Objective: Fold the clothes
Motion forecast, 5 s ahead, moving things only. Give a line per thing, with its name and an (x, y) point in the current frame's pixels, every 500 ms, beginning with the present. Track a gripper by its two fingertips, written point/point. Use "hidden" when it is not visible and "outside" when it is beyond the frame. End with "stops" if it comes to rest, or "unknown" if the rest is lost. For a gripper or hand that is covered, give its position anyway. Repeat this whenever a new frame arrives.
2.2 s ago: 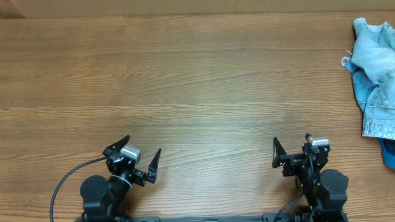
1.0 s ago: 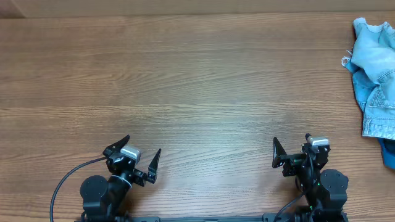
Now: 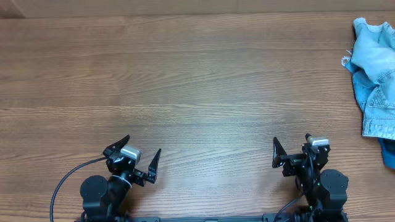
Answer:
light blue denim shorts: (379, 76) (379, 76) (379, 76) (379, 76) (379, 76) (379, 76) (379, 76) (379, 76) (379, 76) (378, 68) (309, 59)
robot's left gripper: (130, 138)/(160, 150) (130, 138)/(160, 150) (130, 138)/(160, 150) (133, 134)/(162, 149) (121, 117)/(156, 135) (119, 81)/(152, 89) (126, 86)/(156, 88) stops
robot's right gripper: (275, 139)/(305, 135) (275, 139)/(305, 135) (269, 138)/(298, 130) (258, 147)/(282, 132) (281, 117)/(310, 120) (316, 87)/(338, 109) (370, 112)/(374, 142) (378, 115)/(382, 145) (373, 111)/(380, 132) (377, 106)/(377, 106) (331, 18)/(331, 18)

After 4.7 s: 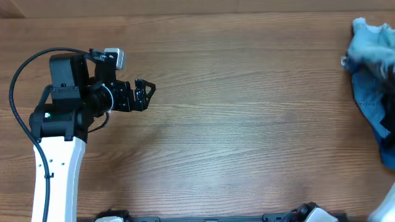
light blue denim shorts: (376, 52) (263, 64) (254, 73) (323, 75) (296, 80) (300, 81) (321, 90) (335, 88) (304, 76) (250, 84) (230, 93)
robot's right gripper: (391, 56)/(391, 56) (298, 21)/(298, 21) (282, 24)/(282, 24) outside (254, 42)/(254, 42) (355, 22)/(355, 23) (335, 40)/(335, 41) outside (265, 8)/(265, 8) (173, 72)/(173, 71) (186, 88)/(207, 80)

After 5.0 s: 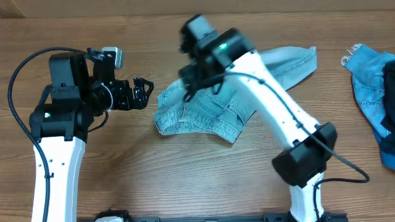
light blue denim shorts: (230, 93) (230, 93) (230, 93) (213, 86) (207, 69) (207, 68) (207, 68) (207, 68) (207, 68) (208, 71) (214, 79)
robot's left gripper: (122, 85)/(152, 85) (122, 85)/(152, 85) (122, 84)/(152, 85) (122, 84)/(152, 85) (123, 87)/(152, 87) (123, 87)/(153, 87) (143, 93)/(172, 95) (141, 92)/(170, 94) (141, 92)/(170, 94) (141, 91)/(169, 93) (134, 83)/(165, 86)
robot's right gripper: (186, 88)/(207, 80) (229, 96)/(256, 99) (235, 122)/(237, 122) (206, 32)/(206, 32) (158, 67)/(172, 66) (202, 78)/(221, 80) (242, 69)/(265, 76) (259, 57)/(280, 65) (256, 65)/(267, 68) (266, 69)/(266, 69) (283, 56)/(283, 56)

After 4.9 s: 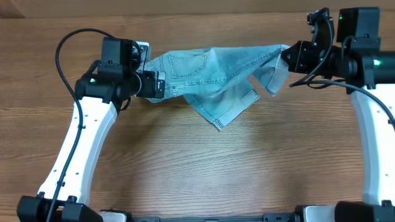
light blue denim shorts: (213, 79) (216, 79) (213, 79) (209, 79) (207, 82) (184, 98) (178, 105) (171, 130) (170, 102) (163, 82) (157, 73)
robot's left gripper: (133, 79)/(164, 82) (145, 96)/(173, 94) (154, 88)/(175, 84) (162, 80)/(164, 79) (143, 70)/(145, 70) (93, 86)/(97, 85) (84, 92)/(87, 91) (43, 125)/(47, 125) (75, 81)/(78, 81) (101, 11)/(114, 10) (58, 3)/outside
robot's right gripper: (284, 55)/(284, 55) (284, 56)/(284, 56) (284, 55)/(284, 55) (286, 56)/(286, 56) (288, 63)/(288, 63) (326, 78)/(326, 78) (332, 84)/(332, 84) (392, 98)/(392, 98) (327, 43)/(327, 43) (280, 14)/(290, 16) (271, 25)/(291, 29)

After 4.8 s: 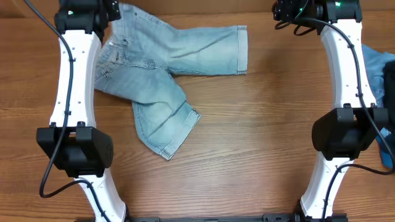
light blue denim shorts: (157, 73) (157, 73) (157, 73) (157, 73) (157, 73) (157, 73) (157, 73) (157, 73) (158, 73) (166, 74) (185, 75)
robot's left gripper: (70, 6)/(105, 2) (50, 22)/(90, 17) (8, 70)/(62, 52) (15, 92)/(66, 72) (18, 93)/(69, 73) (23, 93)/(73, 74) (24, 93)/(74, 74) (25, 92)/(75, 74) (29, 92)/(78, 74) stops
robot's right gripper: (274, 8)/(294, 13) (255, 60)/(275, 64) (220, 69)/(246, 66) (253, 86)/(293, 86) (180, 133)/(204, 136) (159, 148)/(185, 156) (156, 152)/(175, 162) (159, 155)/(171, 163) (166, 153)/(167, 153) (206, 157)/(206, 157) (265, 122)/(265, 122)

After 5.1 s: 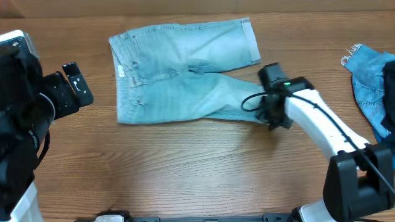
robot's left gripper: (30, 91)/(79, 73) (80, 89)/(119, 79) (128, 123)/(155, 116) (141, 119)/(159, 117) (154, 113)/(154, 113) (135, 76)/(139, 76) (126, 90)/(144, 85) (129, 111)/(146, 106) (140, 119)/(146, 118) (139, 125)/(149, 124) (146, 132)/(146, 132)
robot's right gripper: (271, 121)/(271, 121) (290, 103)/(290, 103) stops

